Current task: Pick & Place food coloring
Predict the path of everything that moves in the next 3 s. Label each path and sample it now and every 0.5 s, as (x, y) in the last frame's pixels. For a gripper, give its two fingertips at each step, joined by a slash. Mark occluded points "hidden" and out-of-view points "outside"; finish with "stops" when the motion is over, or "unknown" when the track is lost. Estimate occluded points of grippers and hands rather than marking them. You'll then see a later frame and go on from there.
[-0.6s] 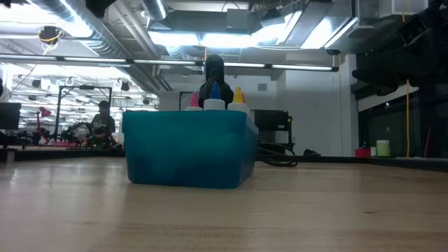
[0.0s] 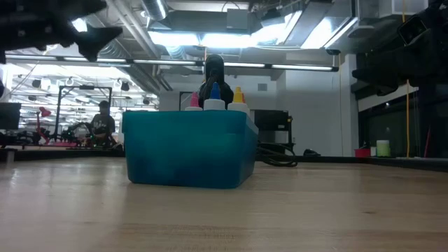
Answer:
robot's left gripper: (121, 26)/(105, 2) (124, 51)/(122, 33) (125, 70)/(124, 60) stops

